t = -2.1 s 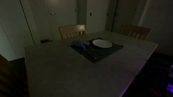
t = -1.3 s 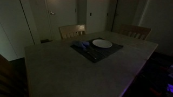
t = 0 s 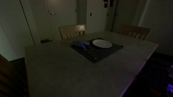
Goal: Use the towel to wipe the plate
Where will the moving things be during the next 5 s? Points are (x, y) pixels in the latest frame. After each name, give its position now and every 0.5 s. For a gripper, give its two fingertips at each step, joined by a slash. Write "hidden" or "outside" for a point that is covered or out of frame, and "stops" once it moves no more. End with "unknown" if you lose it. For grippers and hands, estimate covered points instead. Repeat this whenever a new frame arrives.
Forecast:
gripper: (110, 6)/(106, 7) (102, 15)/(96, 16) (95, 23)/(88, 24) (89, 29)/(81, 30) (86, 35)/(78, 37) (88, 39)/(80, 41) (88, 39)/(80, 42) (87, 40)/(79, 43) (88, 41)/(80, 45) (87, 41)/(79, 45) (86, 44)/(80, 47)

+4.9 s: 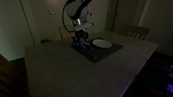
blue towel: (81, 44) (81, 44) (80, 42) (84, 37) (92, 36) (96, 39) (99, 43) (104, 43) (109, 44) (106, 42) (100, 41)
gripper: (86, 44)/(80, 47) (84, 45)/(82, 46) (83, 43)/(82, 43) (86, 36)/(85, 37) (95, 35)/(94, 35) (98, 42)/(98, 42) (101, 45)/(100, 46) (107, 46)/(106, 46) (112, 46)/(111, 46) (109, 44)/(109, 45) (102, 43)/(101, 43)

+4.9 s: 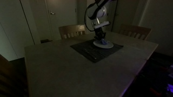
blue towel: (101, 41) (97, 42) (98, 44) (103, 44) (106, 43) (103, 43) (99, 43) (101, 44) (103, 44) (104, 44) (99, 43)
gripper: (103, 43)/(102, 43) (98, 45)/(97, 45) (100, 47)/(99, 47) (107, 47)/(107, 47) (109, 45)/(108, 45) (105, 44)/(104, 45) (100, 46)/(99, 46) (102, 47)/(101, 47) (107, 47)/(106, 47) (107, 45)/(106, 46) (100, 42)/(100, 42)

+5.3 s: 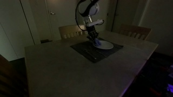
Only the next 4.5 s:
blue towel: (95, 42) (98, 43) (102, 44) (100, 42) (98, 40) (91, 41) (85, 43) (81, 45) stops
gripper: (97, 43)/(96, 43) (100, 45)/(99, 46) (104, 46)/(103, 47) (106, 44)/(105, 45) (99, 40)/(99, 40) (92, 37)/(92, 37) (85, 40)/(84, 41) (83, 45)/(82, 45) (82, 46)/(81, 47) (83, 42)/(78, 45)

